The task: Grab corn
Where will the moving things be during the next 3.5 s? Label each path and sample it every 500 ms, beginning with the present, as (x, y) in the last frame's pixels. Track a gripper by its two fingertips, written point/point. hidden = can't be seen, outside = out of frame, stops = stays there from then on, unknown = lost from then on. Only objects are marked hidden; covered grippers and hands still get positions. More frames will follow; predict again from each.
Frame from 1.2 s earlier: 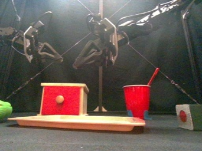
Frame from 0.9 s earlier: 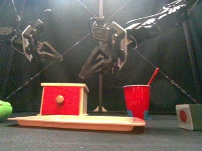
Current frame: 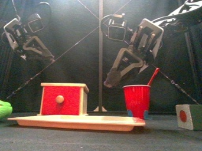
robot's left gripper: (51, 59)/(47, 51) (44, 61)/(40, 46) (31, 64)/(34, 53) (16, 68)/(30, 60) (7, 80)/(25, 74) outside/(15, 83) outside/(4, 99) outside
robot's right gripper: (111, 74)/(110, 79) (115, 49)/(114, 54) (129, 34)/(128, 39) (140, 28)/(138, 34) (145, 25)/(142, 31) stops

